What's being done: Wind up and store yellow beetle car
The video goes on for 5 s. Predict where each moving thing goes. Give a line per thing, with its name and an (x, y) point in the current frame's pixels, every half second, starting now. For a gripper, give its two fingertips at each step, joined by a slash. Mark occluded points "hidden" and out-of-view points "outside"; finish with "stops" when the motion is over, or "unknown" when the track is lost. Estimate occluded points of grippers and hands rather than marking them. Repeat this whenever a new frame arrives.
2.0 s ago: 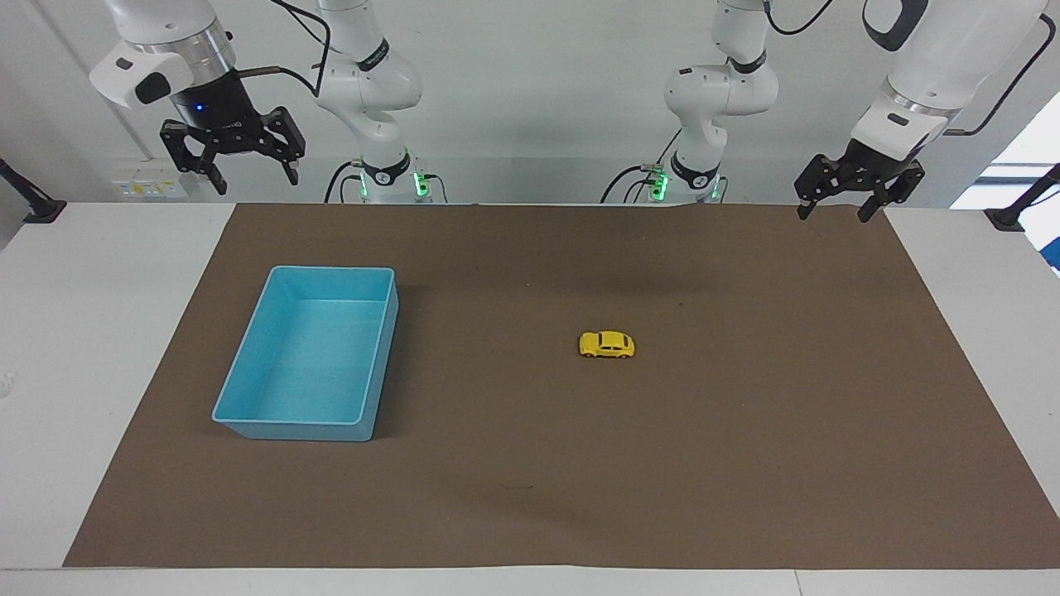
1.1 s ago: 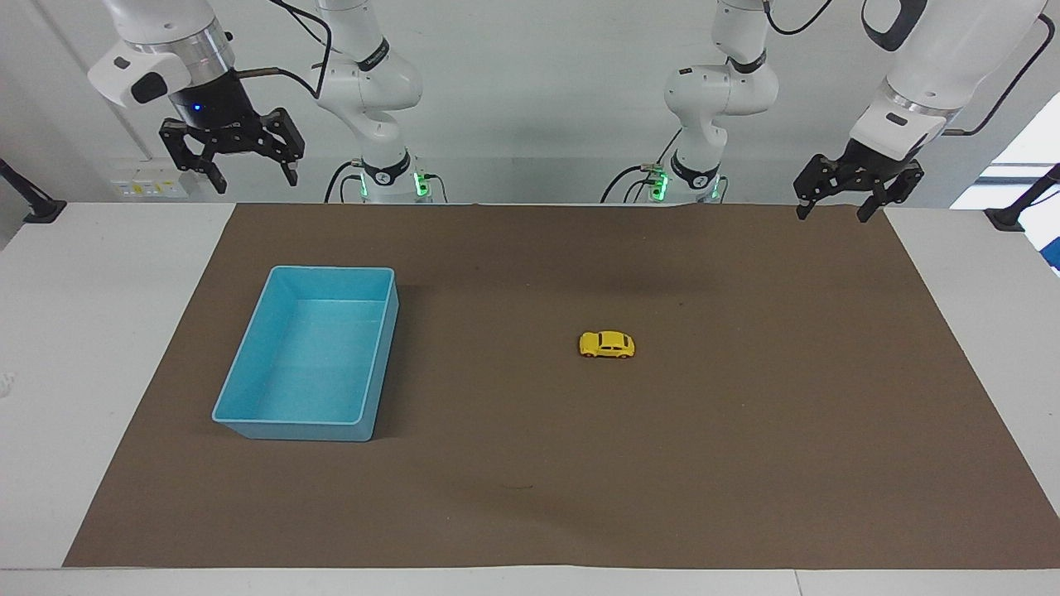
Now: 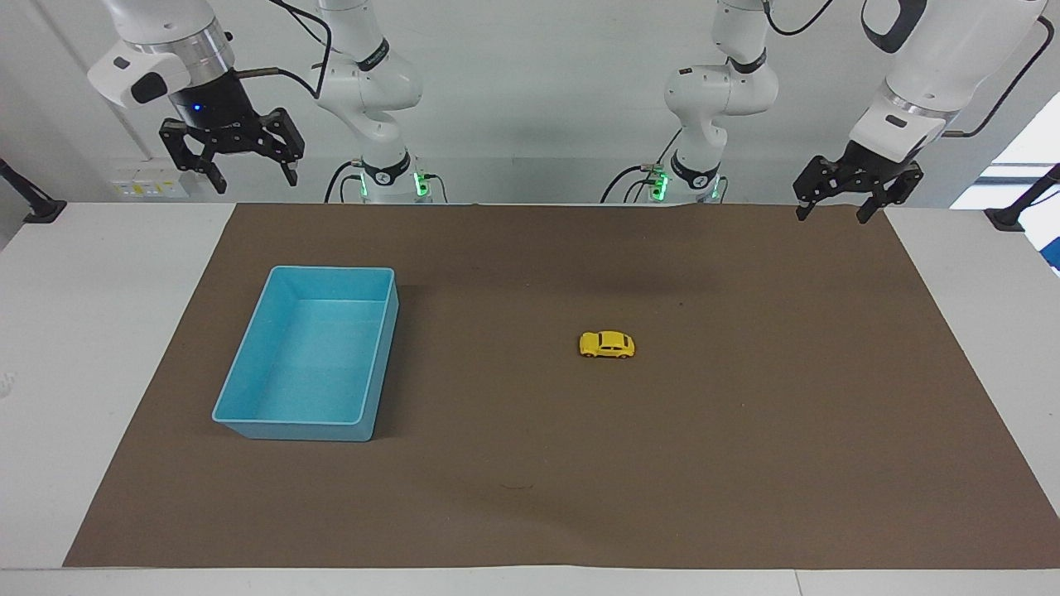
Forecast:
yellow toy beetle car: (606, 344) (606, 344) (606, 344) (606, 344) (606, 344) (606, 344) (606, 344) (606, 345) (607, 347) (612, 350) (634, 352)
robot's left gripper: (804, 216)/(860, 218) (804, 218)/(860, 219) (781, 265)/(820, 246) (733, 312)/(747, 277) (672, 346)/(662, 305) (630, 350)/(616, 312) (621, 359)/(606, 322) (613, 362)/(602, 333) (611, 358)/(604, 340) (616, 359)/(609, 341) (650, 365)/(642, 347)

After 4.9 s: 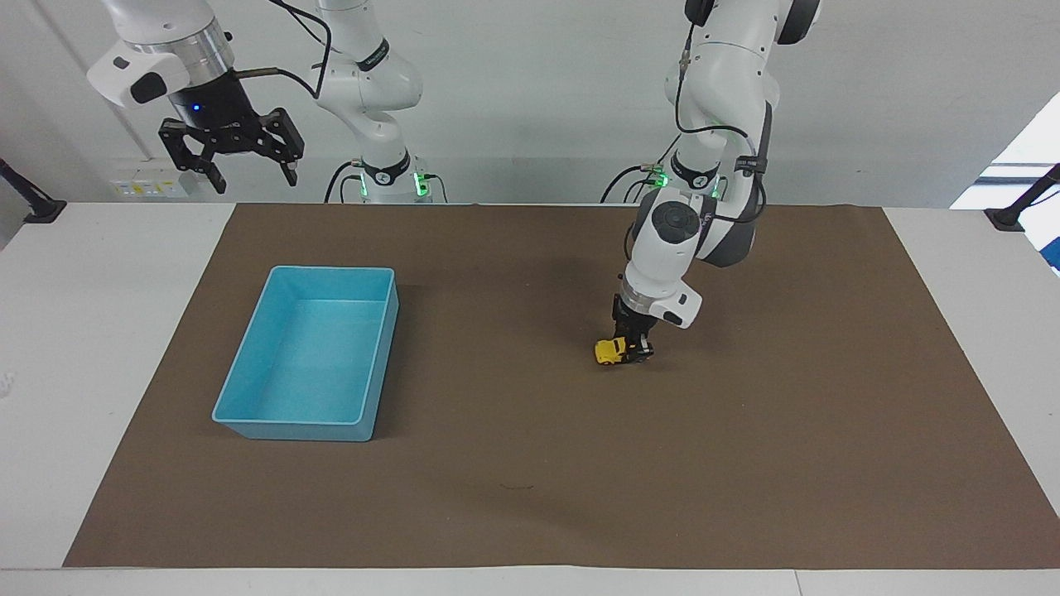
yellow toy beetle car: (621, 351) (670, 357) (690, 359) (676, 360) (599, 367) (455, 385) (410, 389) stops
robot's left gripper: (641, 364)/(633, 346) (674, 368)/(665, 349) (696, 370)/(687, 351) (707, 372)/(694, 347) (726, 355)/(705, 314) (741, 355)/(723, 313) (757, 346)/(750, 306) (795, 323)/(799, 289) (802, 295)/(835, 275) (807, 235)/(860, 233) (808, 202)/(865, 205)
robot's right gripper: (225, 188)/(291, 182) (225, 188)/(291, 182) (225, 188)/(291, 182) (225, 188)/(291, 182) (225, 188)/(291, 182) (225, 188)/(291, 182) (225, 188)/(291, 182) (225, 188)/(291, 182) (228, 189)/(294, 181) (237, 193)/(302, 174) (256, 215)/(311, 183)

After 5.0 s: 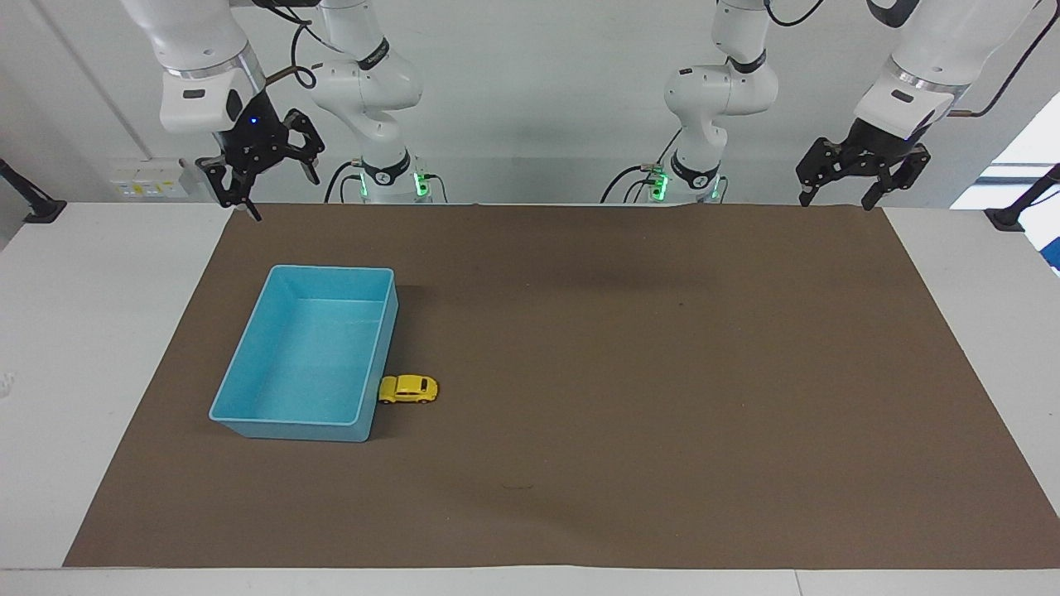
robot's right gripper: (257, 215)/(311, 183) (293, 231)/(335, 193) (314, 273)/(343, 230) (352, 304)/(370, 258) (371, 320)/(382, 274) (384, 337)/(392, 292) (391, 362)/(398, 317) (399, 373)/(404, 329) (404, 387)/(409, 346) (407, 396)/(412, 355) (409, 401)/(414, 360)

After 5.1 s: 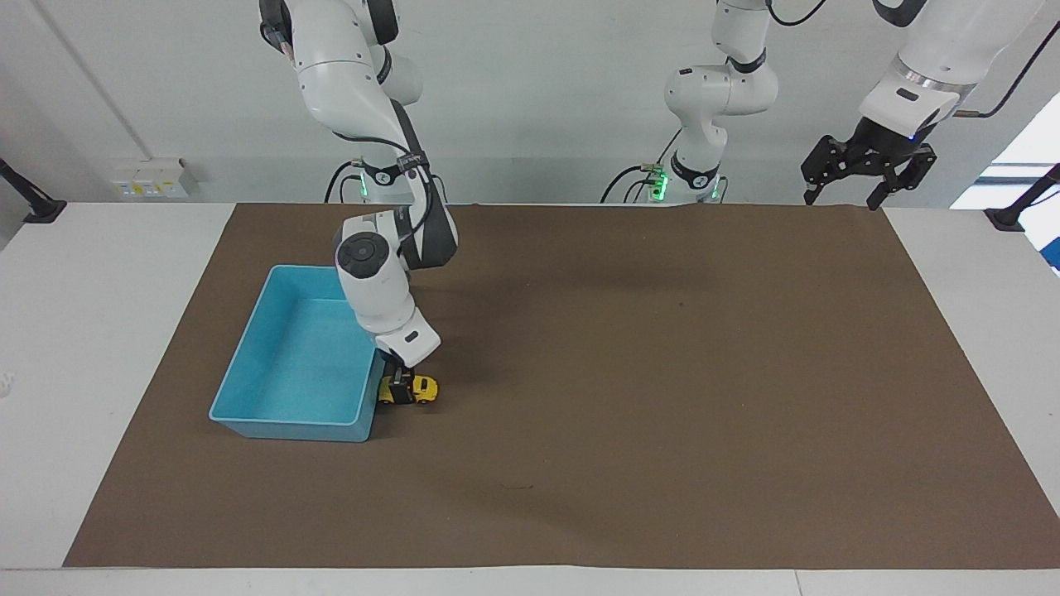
yellow toy beetle car: (407, 389) (409, 386) (411, 384) (415, 385) (427, 375) (419, 364) (388, 341) (335, 333) (321, 326) (320, 328) (314, 336)
robot's right gripper: (409, 401)/(414, 360) (410, 397)/(414, 369) (413, 394)/(415, 374) (423, 395)/(426, 375) (429, 387)/(432, 366) (413, 362)/(417, 340) (377, 346)/(384, 324) (335, 344)/(342, 322) (320, 338)/(327, 317) (313, 338)/(319, 319) (313, 345)/(318, 326)

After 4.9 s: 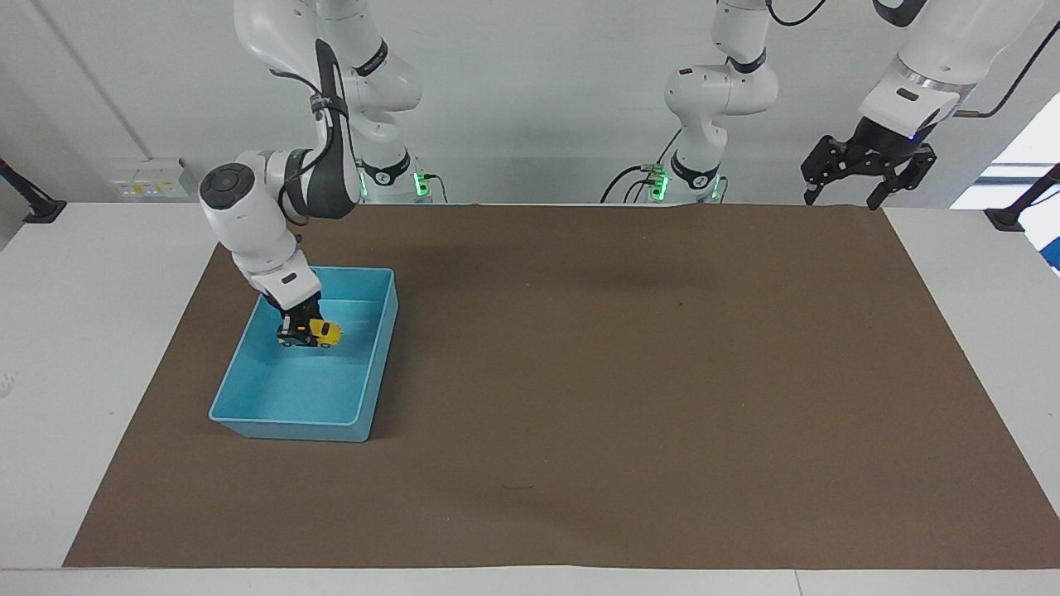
yellow toy beetle car: (311, 333) (320, 346) (330, 351) stops
robot's right gripper: (310, 343)/(316, 323) (318, 354)/(324, 335) (331, 362)/(336, 343) (332, 362)/(336, 344) (327, 369)/(336, 332) (321, 371)/(332, 333) (312, 361)/(324, 320) (303, 349)/(319, 307) (291, 326)/(312, 283) (280, 297)/(315, 257) (282, 281)/(328, 245)

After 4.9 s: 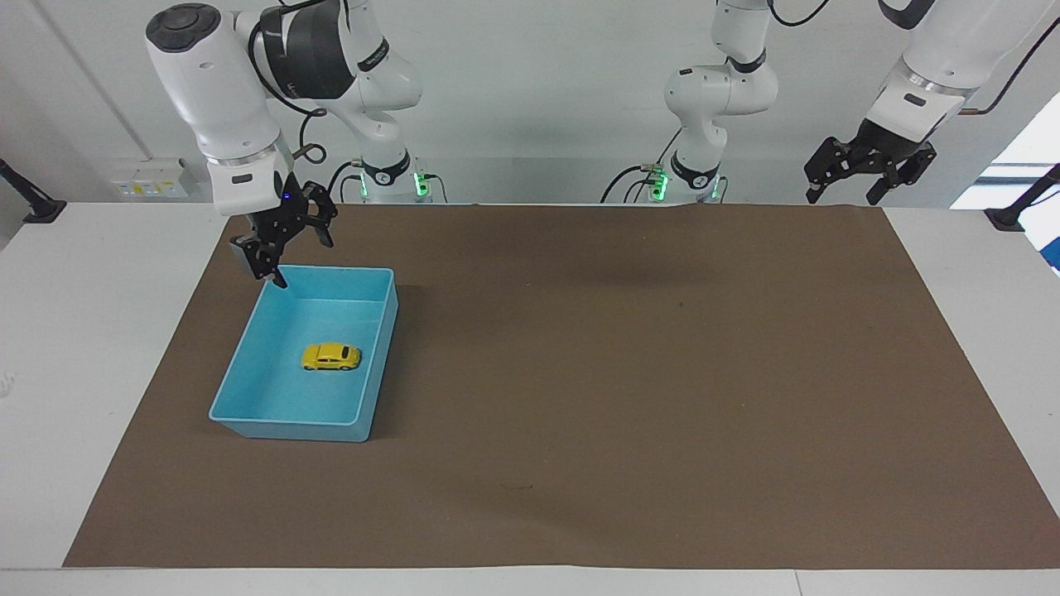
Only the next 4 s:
robot's right gripper: (282, 283)/(326, 247) (265, 252)/(322, 223) (255, 221)/(318, 202) (253, 194)/(317, 187) stops

